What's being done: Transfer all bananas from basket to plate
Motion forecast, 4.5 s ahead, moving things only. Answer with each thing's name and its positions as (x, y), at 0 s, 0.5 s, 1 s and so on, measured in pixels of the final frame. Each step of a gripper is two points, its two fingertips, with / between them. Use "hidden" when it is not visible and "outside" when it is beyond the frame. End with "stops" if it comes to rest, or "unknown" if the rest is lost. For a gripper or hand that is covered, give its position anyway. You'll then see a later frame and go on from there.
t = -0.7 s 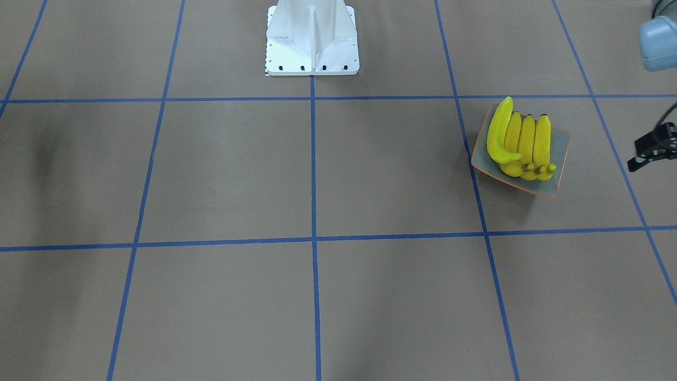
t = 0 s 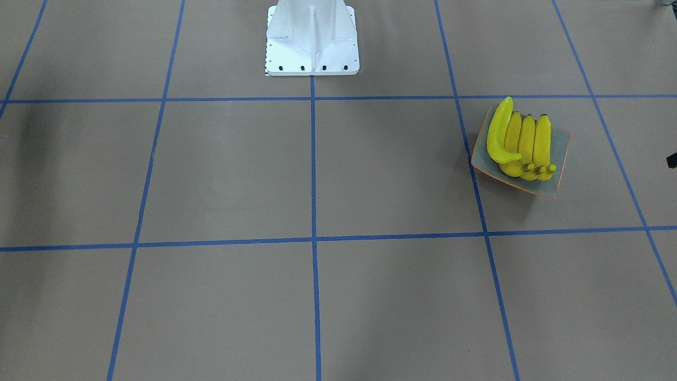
robot's left gripper: outside/(670, 165) outside/(670, 156) outside/(671, 150) outside/(669, 148) outside/(669, 149) outside/(669, 149) outside/(665, 136) outside/(663, 125) outside/(665, 132) outside/(665, 134)

